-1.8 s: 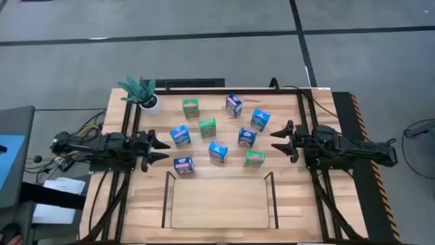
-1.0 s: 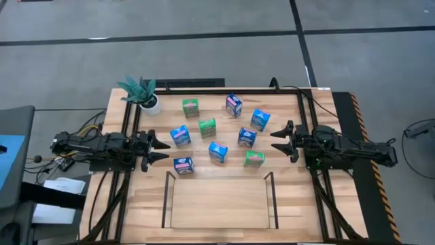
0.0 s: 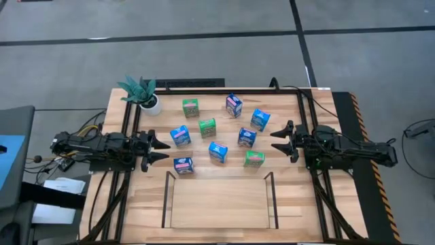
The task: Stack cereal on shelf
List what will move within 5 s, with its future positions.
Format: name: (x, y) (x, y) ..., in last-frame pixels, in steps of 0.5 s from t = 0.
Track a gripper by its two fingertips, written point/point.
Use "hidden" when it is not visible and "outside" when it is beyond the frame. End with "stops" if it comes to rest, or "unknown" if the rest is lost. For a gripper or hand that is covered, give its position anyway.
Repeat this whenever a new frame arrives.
robot's left gripper: (170, 148)/(169, 156) (171, 147)/(170, 154) (169, 138)/(170, 142) (168, 134)/(166, 135) (144, 107)/(138, 109) (151, 94)/(151, 102) (166, 105)/(167, 119) (173, 109)/(176, 124) (173, 108)/(176, 122) (173, 107)/(176, 122) (179, 111)/(183, 126)
robot's right gripper: (271, 145)/(270, 135) (271, 145)/(270, 135) (271, 145)/(271, 133) (273, 134)/(273, 125) (293, 115)/(292, 105) (294, 90)/(299, 79) (267, 106)/(275, 90) (262, 115)/(269, 101) (260, 123)/(266, 109) (261, 124)/(266, 113) (262, 121)/(264, 115)

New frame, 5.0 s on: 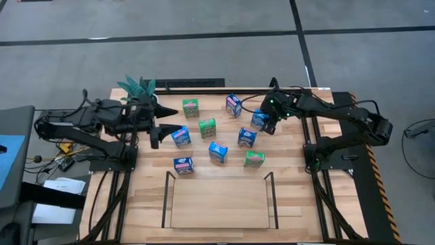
light blue cereal box: (260, 120) (260, 111) (254, 115) (247, 124) (240, 132) (237, 132) (236, 135) (233, 140) (231, 143) stops
robot's left gripper: (179, 111)/(183, 126) (184, 113)/(188, 128) (211, 109)/(211, 124) (234, 113)/(233, 127) (238, 118)/(237, 132) (238, 119)/(237, 132) (235, 123)/(234, 135) (232, 126)/(231, 139) (231, 129)/(229, 142) stops
robot's right gripper: (262, 121)/(264, 115) (263, 113)/(266, 107) (267, 102)/(269, 96) (258, 126)/(258, 119) (250, 134)/(250, 127) (246, 132)/(246, 124) (244, 135)/(244, 128) (239, 140)/(238, 133) (237, 142)/(237, 135) stops

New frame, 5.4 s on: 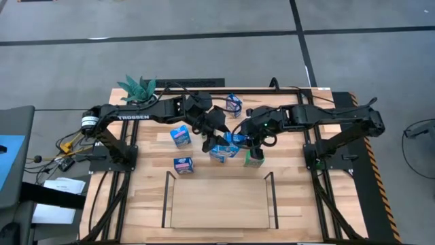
light blue cereal box: (230, 145) (230, 145) (230, 145) (230, 145) (235, 146) (241, 152) (244, 171) (253, 198) (257, 208) (257, 208) (256, 211)
robot's left gripper: (231, 134)/(230, 144) (231, 135)/(231, 144) (232, 135)/(232, 143) (232, 136)/(232, 142) (233, 135)/(233, 142) (243, 148)/(243, 156) (243, 164)/(243, 172) (248, 194)/(248, 202) (258, 199)/(259, 208) (254, 208)/(255, 217) (256, 211)/(256, 220)
robot's right gripper: (237, 144)/(237, 137) (237, 144)/(237, 137) (237, 144)/(237, 137) (237, 144)/(237, 137) (248, 140)/(247, 126) (286, 123)/(283, 108) (293, 121)/(289, 106) (293, 120)/(290, 107) (300, 123)/(295, 110) (308, 123)/(302, 109) (307, 122)/(302, 108)

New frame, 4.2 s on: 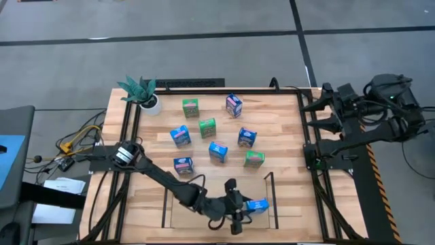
light blue cereal box: (257, 206) (256, 209) (256, 213) stops
robot's left gripper: (254, 202)/(255, 211) (256, 210)/(256, 219) (256, 211)/(256, 220) (257, 208)/(256, 221) (256, 211)/(255, 225) (257, 209)/(255, 222) (253, 203)/(251, 216) (234, 181)/(235, 194) (201, 161)/(203, 173) (189, 159)/(190, 171) (186, 158)/(186, 170)
robot's right gripper: (306, 124)/(301, 110) (308, 123)/(302, 109) (307, 122)/(302, 108) (307, 122)/(302, 108) (307, 123)/(302, 110) (307, 124)/(302, 111) (306, 125)/(302, 111) (306, 125)/(302, 110) (305, 124)/(302, 110) (297, 118)/(297, 103) (285, 117)/(287, 102)

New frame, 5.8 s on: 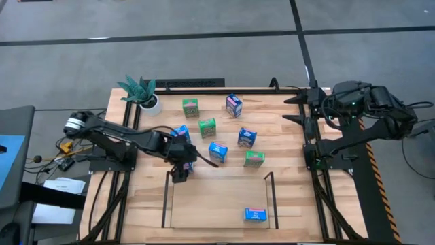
dark blue cereal box: (184, 165) (184, 165) (184, 165) (184, 165) (189, 165) (201, 165) (216, 190) hidden hidden hidden hidden
robot's left gripper: (189, 156)/(190, 172) (187, 157)/(187, 170) (186, 157)/(186, 167) (186, 158)/(186, 166) (190, 155)/(190, 163) (200, 153)/(200, 161) (218, 177)/(217, 188) (221, 200)/(221, 210) (224, 207)/(224, 217) (224, 209)/(223, 218) (224, 213)/(223, 222)

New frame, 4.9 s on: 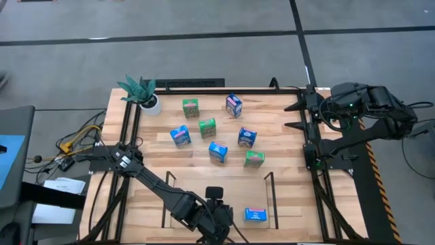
robot's left gripper: (225, 212)/(224, 222) (223, 213)/(222, 221) (225, 213)/(224, 223) (225, 213)/(224, 225) (222, 211)/(222, 223) (217, 190)/(218, 203) (230, 152)/(230, 164) (230, 142)/(228, 153) (215, 153)/(213, 159) (208, 148)/(207, 151) (211, 142)/(210, 145)
robot's right gripper: (285, 125)/(285, 110) (285, 125)/(285, 110) (285, 125)/(285, 110) (285, 125)/(285, 110) (285, 125)/(285, 110) (285, 125)/(285, 110) (285, 125)/(285, 110) (285, 125)/(285, 110) (284, 124)/(284, 110) (282, 117)/(284, 104) (274, 111)/(277, 98)

